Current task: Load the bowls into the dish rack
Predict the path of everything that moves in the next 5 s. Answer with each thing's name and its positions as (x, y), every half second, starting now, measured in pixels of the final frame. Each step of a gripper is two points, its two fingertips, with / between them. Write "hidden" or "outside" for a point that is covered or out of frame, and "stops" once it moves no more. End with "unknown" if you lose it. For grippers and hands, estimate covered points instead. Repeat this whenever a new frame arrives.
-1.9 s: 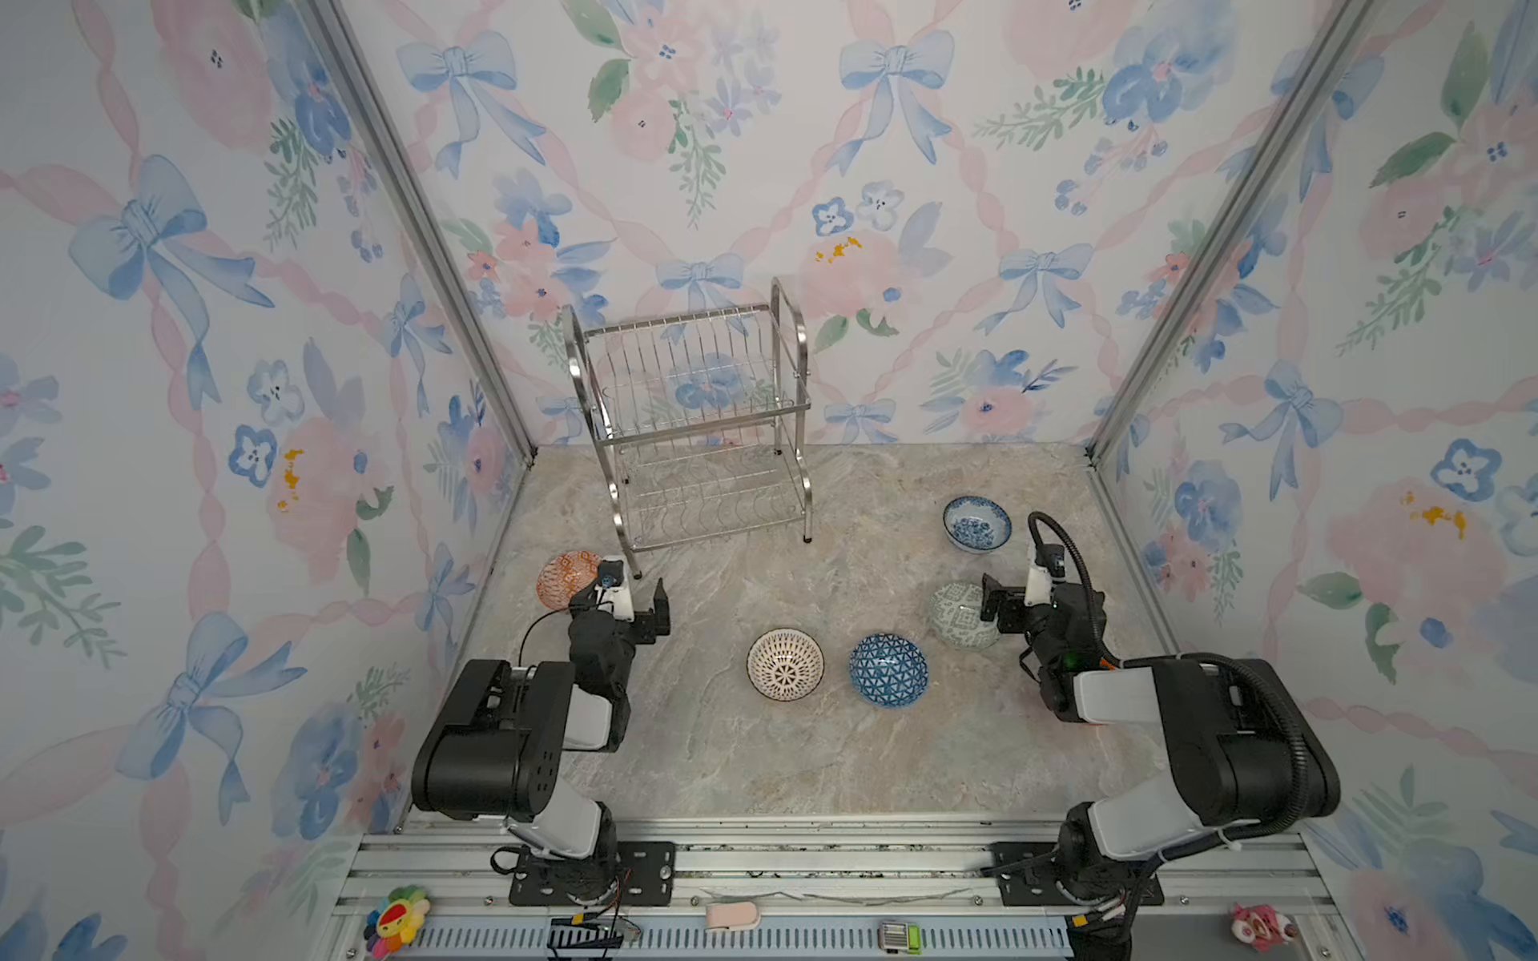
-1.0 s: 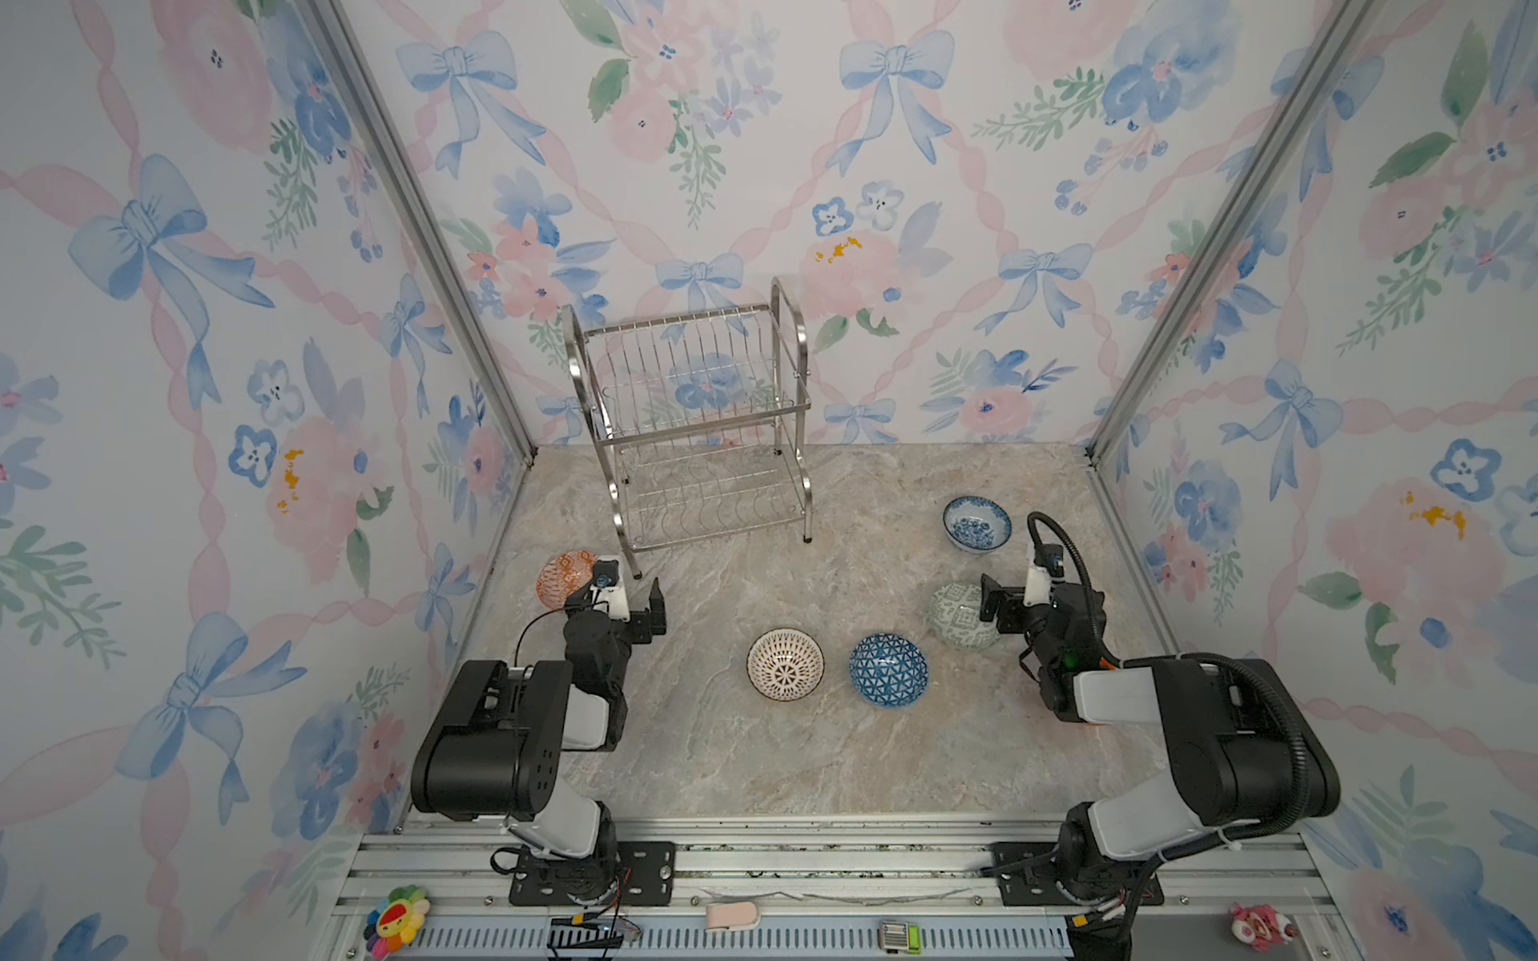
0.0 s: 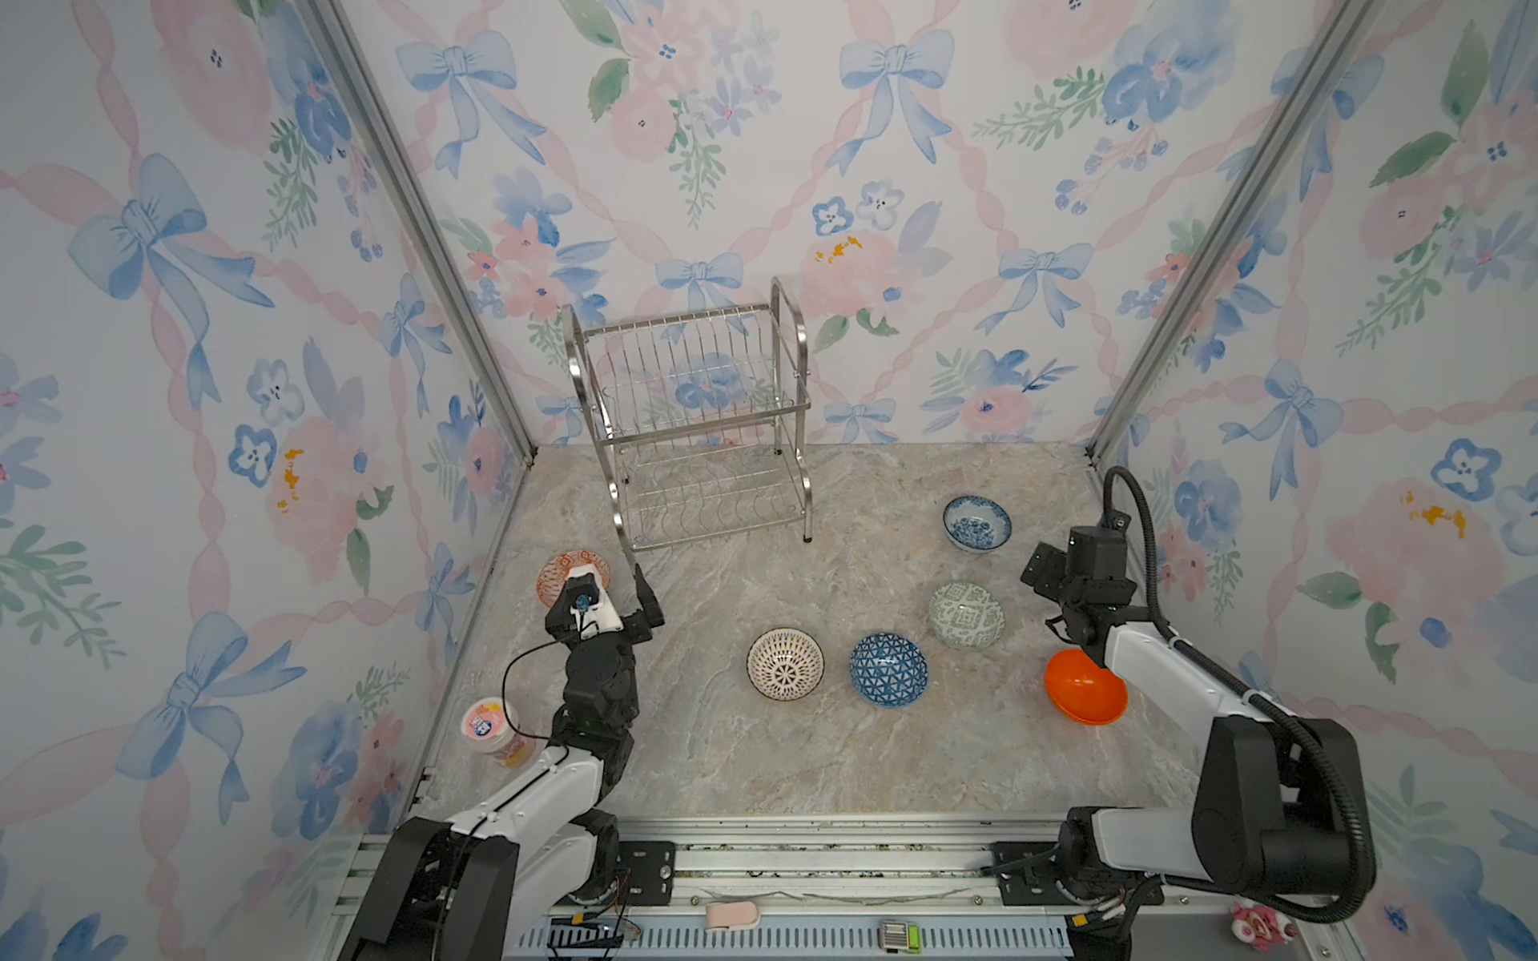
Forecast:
white bowl with brown lattice pattern: (783, 663) (783, 663) (783, 663) (783, 663) (784, 663) (785, 663) (768, 637) (758, 611) (756, 599) (757, 598) hidden
robot's left gripper: (575, 580)/(638, 566) (700, 537)/(761, 547) (737, 565)/(794, 575) (719, 641)/(775, 643) (727, 664)/(766, 663) (748, 661)/(757, 661) (744, 638)/(744, 638) (728, 618)/(730, 616) (719, 619)/(743, 596) (650, 588)/(692, 552) (629, 609)/(660, 572)
robot's right gripper: (1043, 558)/(1102, 583) (983, 551)/(1044, 563) (924, 582)/(985, 579) (872, 610)/(930, 597) (863, 618)/(922, 606) (861, 620)/(919, 610) (839, 601)/(897, 594) (805, 591)/(861, 586) (797, 590)/(852, 584) (752, 596)/(806, 574) (720, 624)/(758, 598)

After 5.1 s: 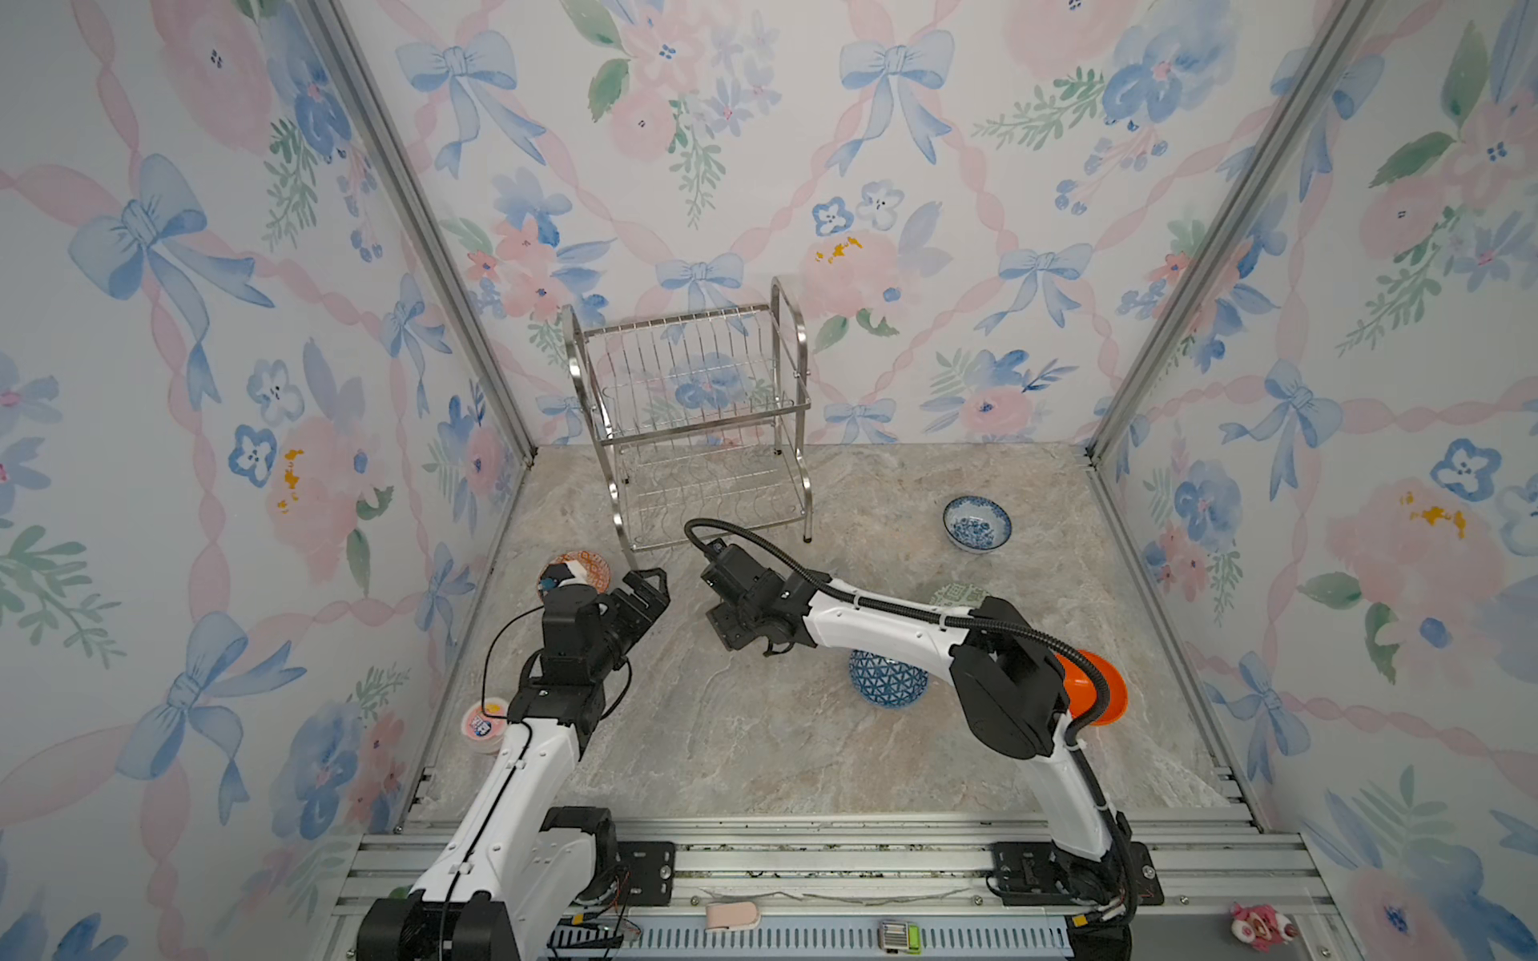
white bowl with brown lattice pattern: hidden hidden hidden (731, 567) (704, 532) (679, 512) (669, 495) (663, 485) (668, 478) (678, 493) (692, 502)
robot's left gripper: (630, 608)/(661, 571) (621, 611)/(652, 574) (613, 610)/(642, 570) (605, 584)/(632, 544) (605, 571)/(631, 532) (603, 561)/(629, 522) stops
robot's right gripper: (719, 623)/(754, 599) (724, 622)/(739, 612) (725, 609)/(727, 607) (709, 597)/(712, 596) (692, 530)/(694, 530) (674, 515)/(675, 514) (667, 497)/(669, 497) (654, 486)/(655, 485) (664, 483)/(665, 483) (677, 499)/(679, 499) (688, 511)/(690, 511)

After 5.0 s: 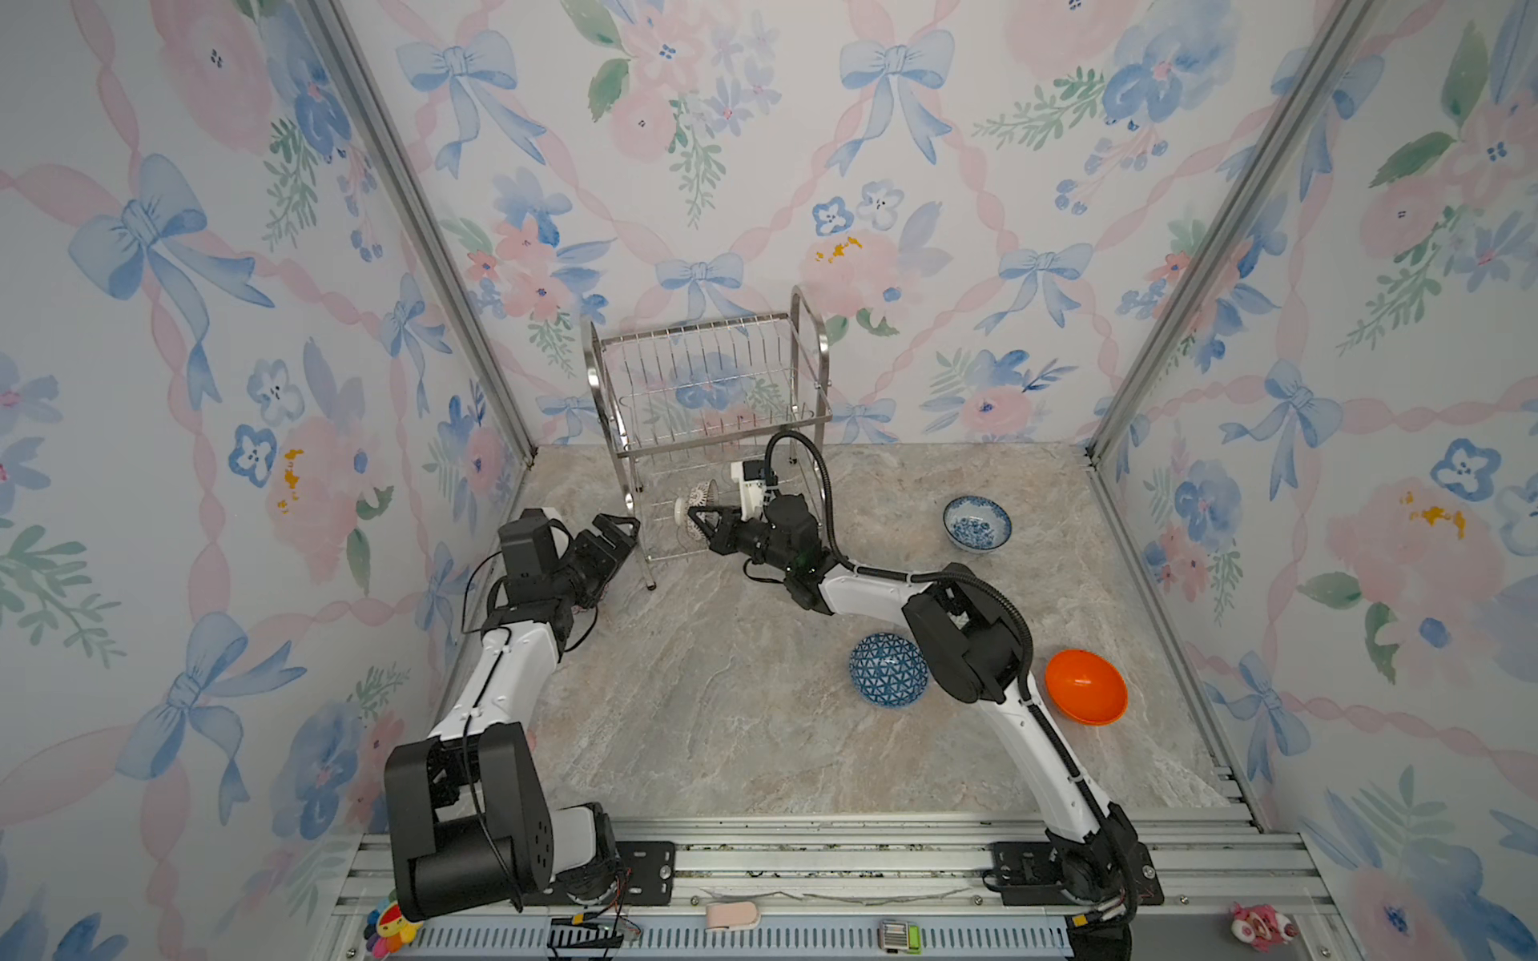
white bowl with brown lattice pattern: (692, 502) (686, 494) (677, 483) (673, 485) (666, 476) stops
robot's left gripper: (610, 559)/(635, 521) (616, 552)/(642, 514) (617, 552)/(643, 514) (617, 551)/(644, 514) (617, 551)/(644, 514) (618, 552)/(644, 515) (616, 552)/(643, 514) (586, 509)/(614, 472) (572, 464)/(591, 425) (624, 440)/(642, 404) (654, 463)/(675, 428)
robot's right gripper: (688, 511)/(690, 511) (692, 518)/(694, 518) (674, 487)/(676, 486) (671, 494)/(672, 494) (663, 480)/(664, 480) (662, 480)/(664, 480) (660, 484)/(661, 483) (666, 483)/(667, 483) (668, 484)/(669, 484) stops

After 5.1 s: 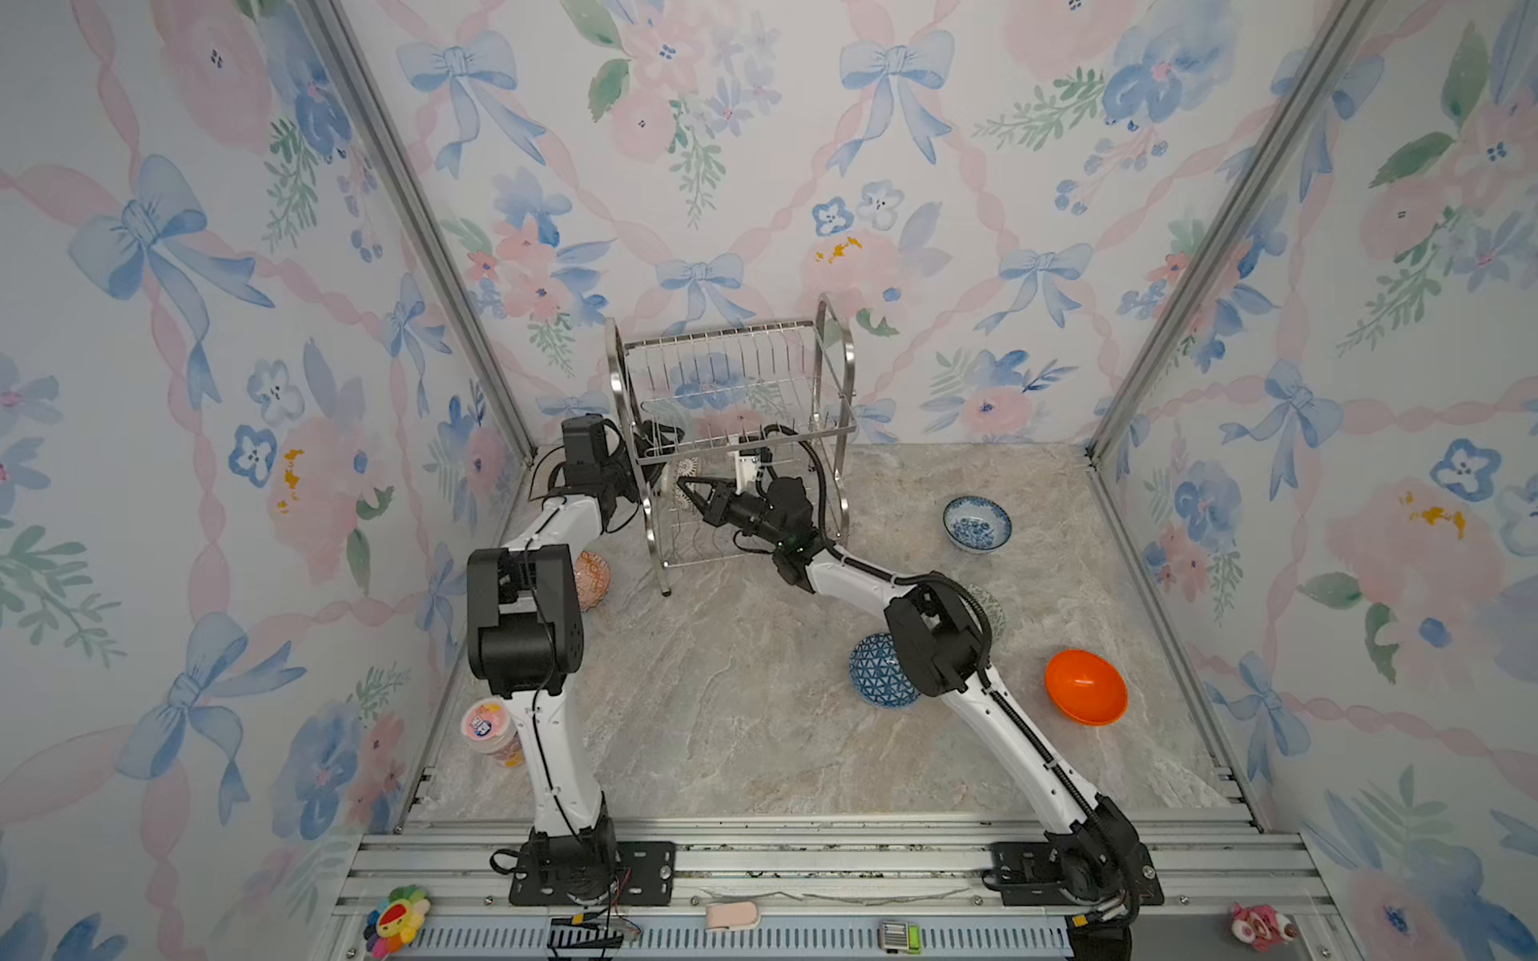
white bowl with brown lattice pattern: (678, 471) (675, 466) (673, 464) (673, 464) (687, 456) (697, 452) stops
two-tier metal dish rack: (731, 442) (735, 440) (735, 440) (738, 440) (752, 431) (762, 425) stops
robot's left gripper: (659, 465)/(680, 430) (651, 462)/(672, 427) (620, 466)/(639, 429) (608, 429)/(625, 393) (632, 421)/(649, 385) (674, 445)/(693, 410) (674, 453)/(694, 419) (675, 462)/(696, 428) (675, 467)/(696, 433) (669, 467)/(690, 433) (659, 462)/(679, 428)

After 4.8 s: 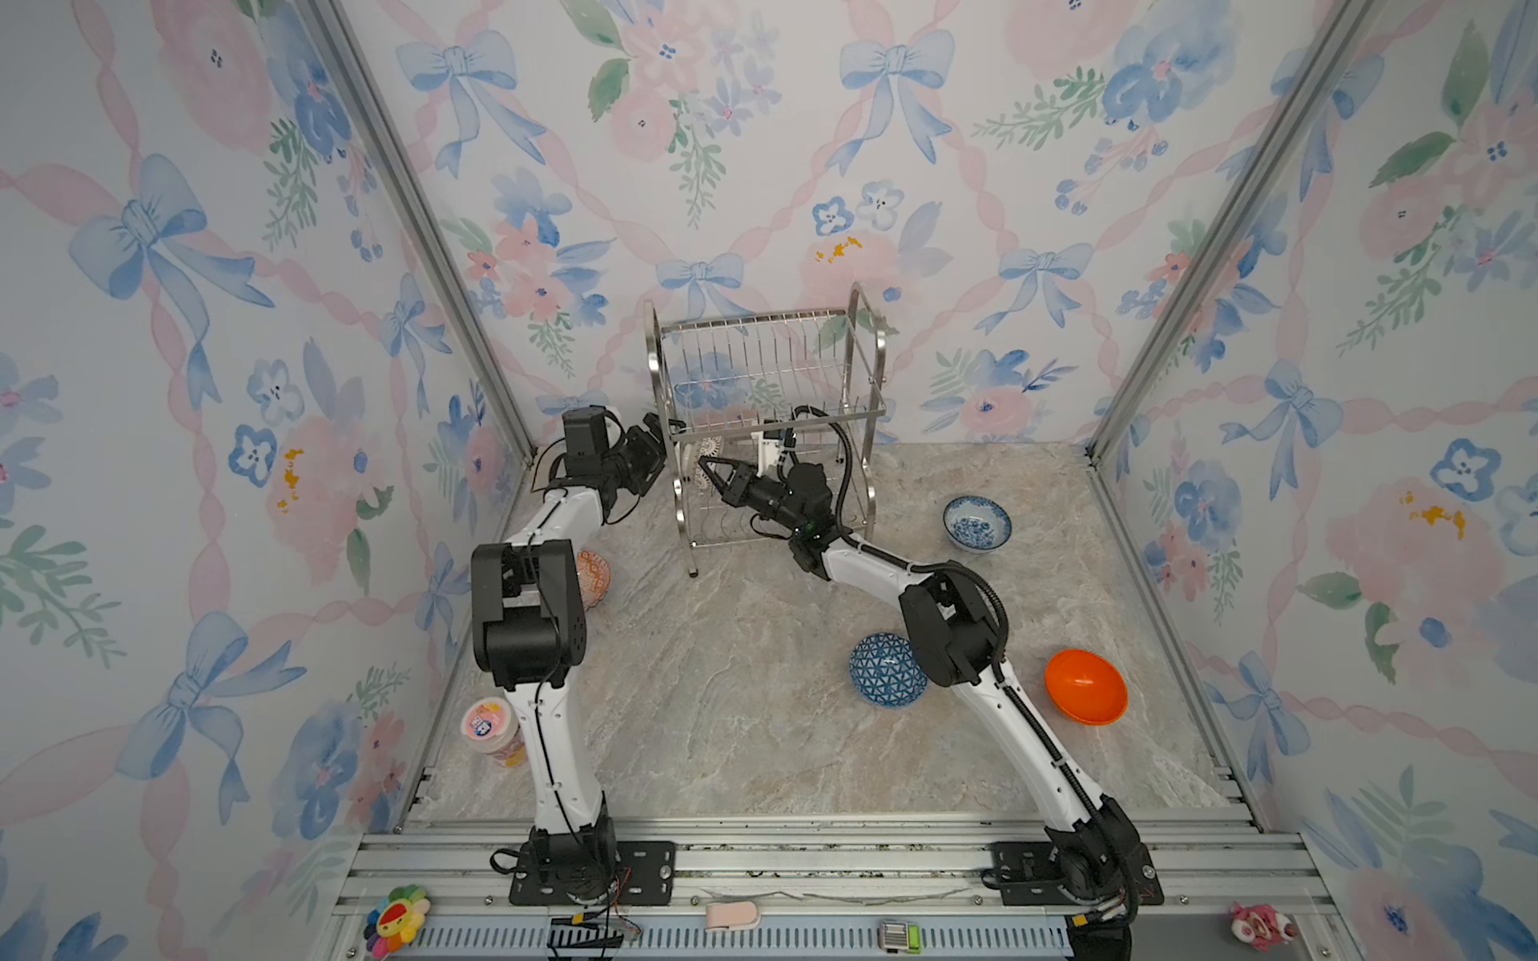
robot's left gripper: (663, 458)/(683, 424) (656, 468)/(676, 433) (652, 474)/(671, 438) (650, 473)/(669, 438) (650, 474)/(669, 439) (647, 473)/(667, 437) (647, 473)/(667, 437) (646, 474)/(666, 439) (641, 486)/(662, 450) (636, 491)/(658, 456) (635, 504)/(658, 468)
robot's right gripper: (701, 458)/(702, 458) (699, 459)/(700, 459) (696, 458)/(700, 458) (697, 456)/(703, 456) (700, 455)/(707, 456) (706, 454)/(713, 454) (705, 455)/(711, 455) (707, 459)/(714, 459) (710, 461)/(716, 462) (714, 467)/(720, 468) (727, 474)/(738, 476)

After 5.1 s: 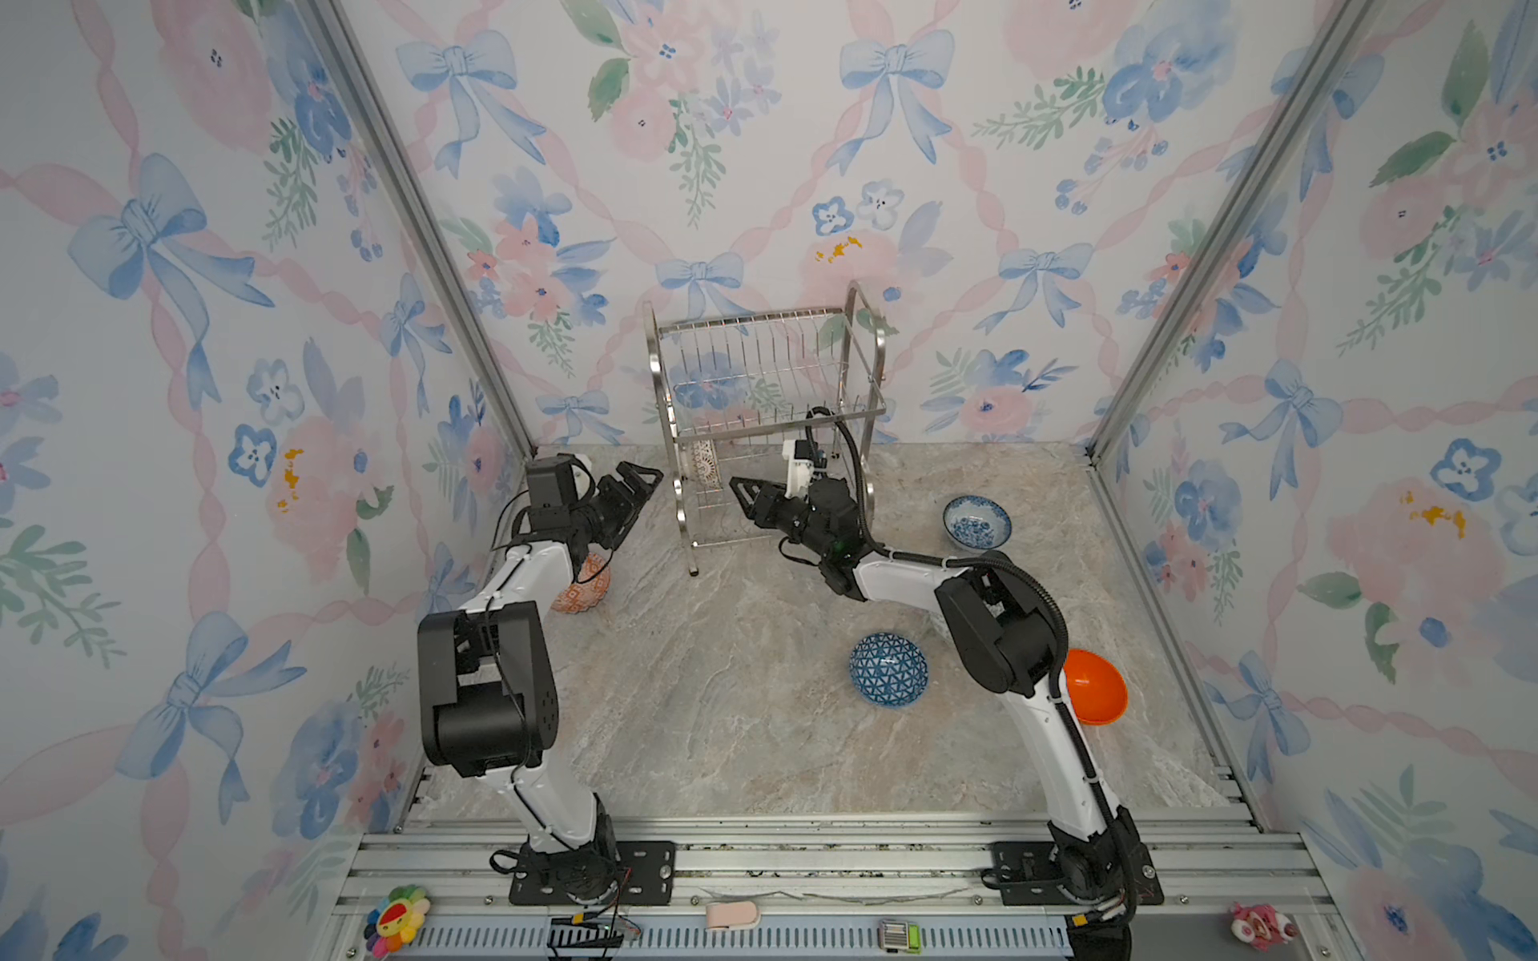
robot's left gripper: (636, 509)/(659, 473) (644, 533)/(665, 497) (655, 536)/(678, 502) (657, 538)/(681, 504) (658, 538)/(681, 504) (656, 541)/(681, 508) (656, 542)/(681, 508) (653, 540)/(680, 507) (637, 555)/(667, 522) (646, 587)/(678, 556) (693, 613)/(723, 589)
robot's right gripper: (731, 480)/(743, 482) (742, 512)/(772, 506) (840, 487)/(892, 482) (854, 480)/(898, 479) (856, 482)/(878, 481) (857, 483)/(868, 483) (858, 486)/(865, 486) (864, 501)/(871, 500) (852, 510)/(878, 508) (862, 529)/(916, 523) (831, 640)/(880, 625)

